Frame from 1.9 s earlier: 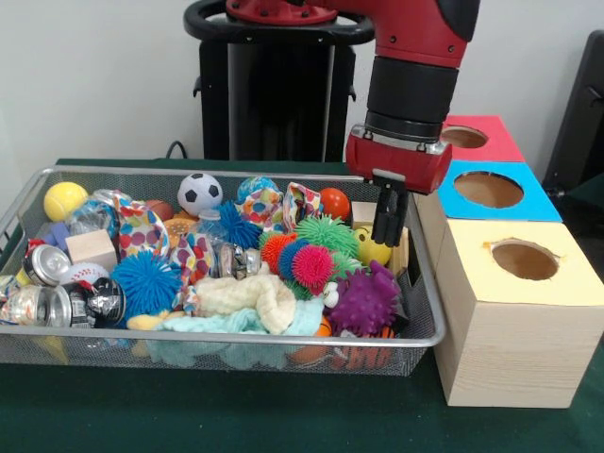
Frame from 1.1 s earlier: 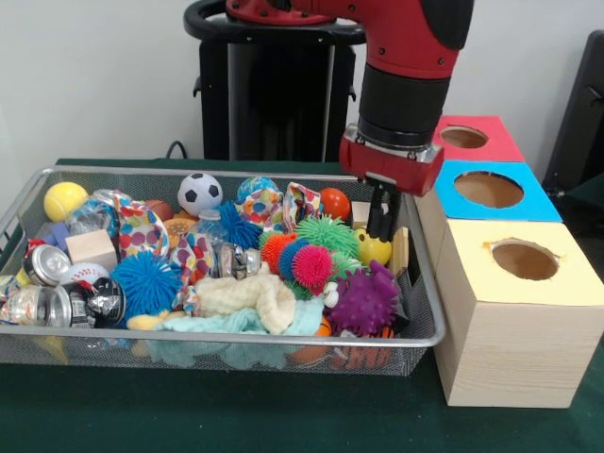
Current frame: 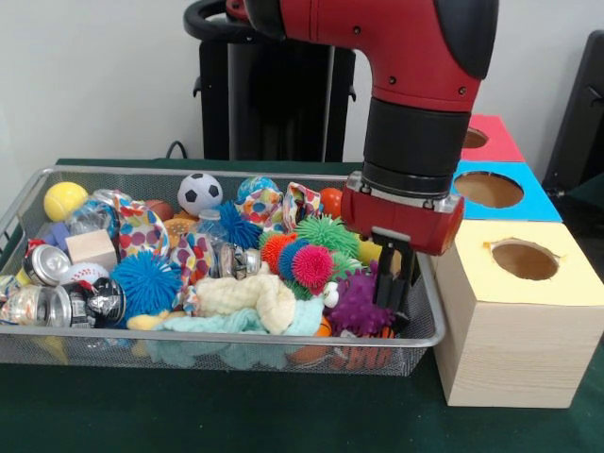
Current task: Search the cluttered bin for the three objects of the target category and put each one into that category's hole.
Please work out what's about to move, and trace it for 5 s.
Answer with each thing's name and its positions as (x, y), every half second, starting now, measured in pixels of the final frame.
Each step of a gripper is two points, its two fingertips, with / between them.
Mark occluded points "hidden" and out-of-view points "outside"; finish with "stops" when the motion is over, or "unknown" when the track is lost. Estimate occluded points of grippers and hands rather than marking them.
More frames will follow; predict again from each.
gripper: (378, 302)/(378, 302) (376, 320)/(376, 320) (371, 326)/(371, 326) (370, 328)/(370, 328) (370, 328)/(370, 328) (375, 326)/(375, 326) (376, 324)/(376, 324) (378, 321)/(378, 321) (377, 322)/(377, 322) (365, 323)/(365, 323) (364, 332)/(364, 332)

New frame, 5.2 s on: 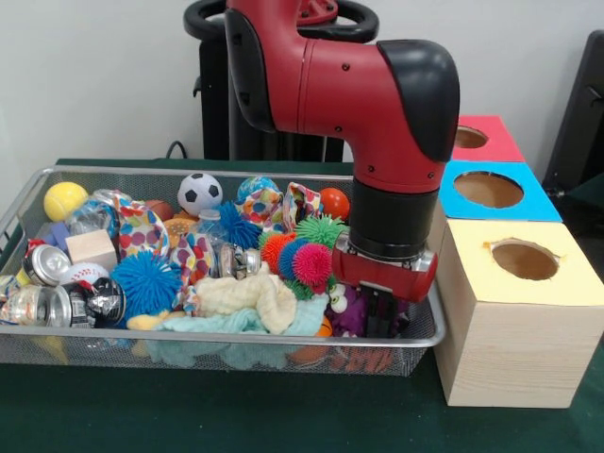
orange striped plush tiger: (364, 356) (365, 358) (367, 359) (364, 357) (361, 355) (361, 355) (359, 355) (354, 353) (333, 351) (324, 351) (322, 352)
purple spiky rubber creature: (367, 309) (369, 312) (371, 313) (367, 312) (366, 310) (366, 310) (363, 310) (359, 310) (344, 309) (337, 311) (336, 314)
gripper: (368, 340)/(368, 340) (372, 346)/(372, 346) (375, 349)/(375, 349) (395, 354)/(359, 345) (396, 355)/(360, 346) (394, 358)/(358, 349) (390, 358)/(354, 347) (378, 356)/(344, 344) (341, 351)/(308, 336) (332, 354)/(299, 339) (332, 357)/(298, 342)

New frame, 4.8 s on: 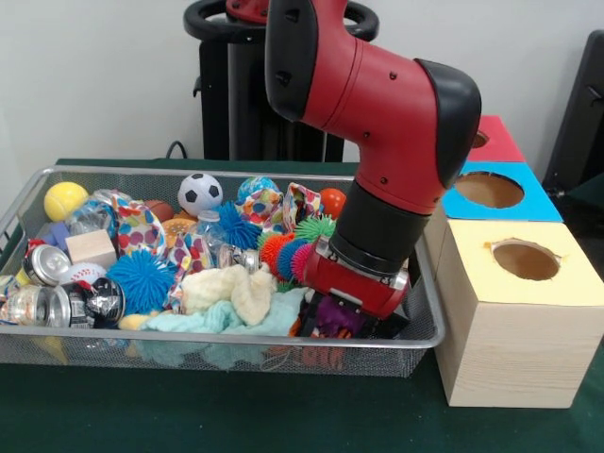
orange striped plush tiger: (322, 352) (322, 353) (321, 353) (321, 354) (325, 351) (342, 334) (370, 297) (389, 262) (398, 233) (409, 194) (439, 143)
purple spiky rubber creature: (336, 313) (337, 315) (339, 317) (343, 319) (345, 317) (355, 305) (359, 309) (358, 317) stops
gripper: (332, 356)/(299, 341) (332, 357)/(299, 343) (334, 358)/(305, 346) (323, 356)/(323, 356) (324, 355)/(324, 355) (342, 335)/(342, 335) (365, 297)/(365, 297) (383, 257)/(383, 257) (392, 234)/(392, 234) (401, 195)/(401, 195) (434, 141)/(434, 141)

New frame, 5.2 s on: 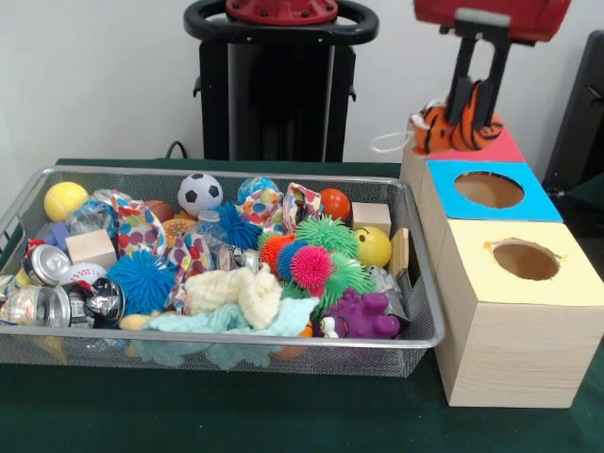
orange striped plush tiger: (457, 126) (504, 95) (534, 87) (532, 92) (526, 97) (513, 110) (520, 118) (527, 114) (506, 103) (464, 103) (452, 108)
gripper: (463, 116)/(463, 116) (521, 82)/(521, 82) (539, 80)/(539, 80) (537, 86)/(537, 86) (525, 96)/(525, 96) (510, 113)/(510, 113) (523, 125)/(523, 125) (534, 110)/(534, 110) (490, 102)/(490, 102) (455, 103)/(455, 103) (448, 106)/(448, 106)

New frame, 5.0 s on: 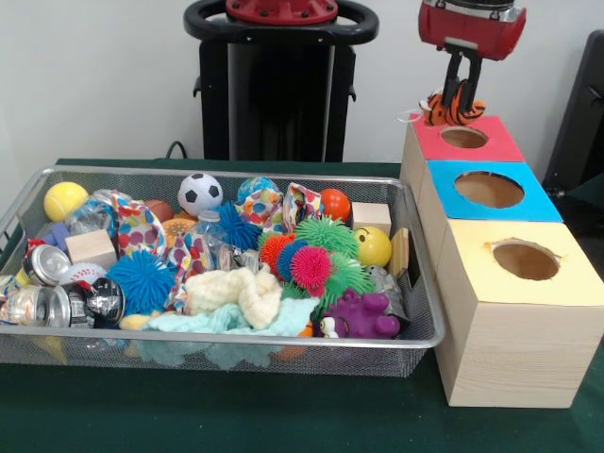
orange striped plush tiger: (452, 108) (469, 104) (486, 102) (476, 129) (467, 157) (469, 160) (494, 119) (504, 106) (493, 112) (480, 118) (478, 120)
gripper: (449, 106)/(449, 106) (468, 102)/(468, 102) (481, 103)/(481, 103) (469, 134)/(469, 134) (463, 164)/(462, 164) (462, 158)/(461, 158) (497, 112)/(497, 112) (499, 107)/(499, 107) (484, 115)/(484, 115) (472, 119)/(472, 119) (472, 119)/(472, 119)

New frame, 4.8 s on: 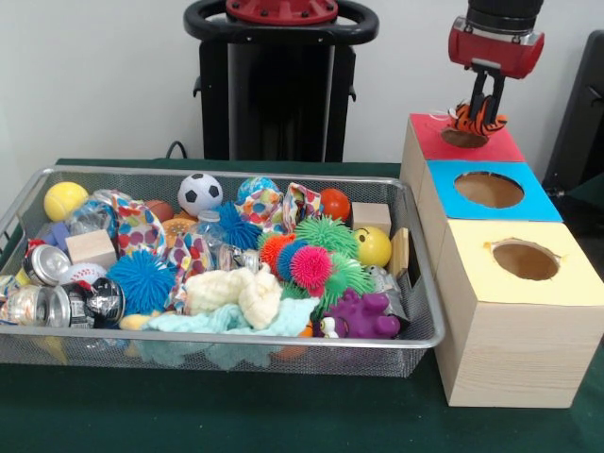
orange striped plush tiger: (478, 119) (479, 123) (475, 138) (476, 138) (475, 135) (477, 132) (489, 130) (466, 137) hidden hidden hidden
gripper: (472, 119)/(472, 119) (473, 123)/(473, 123) (470, 141)/(470, 141) (478, 144)/(465, 141) (482, 151)/(452, 142) (482, 150)/(453, 141) (505, 137)/(475, 128) (525, 121)/(493, 113) (525, 113)/(491, 105) (522, 112)/(488, 104) (534, 111)/(497, 103)

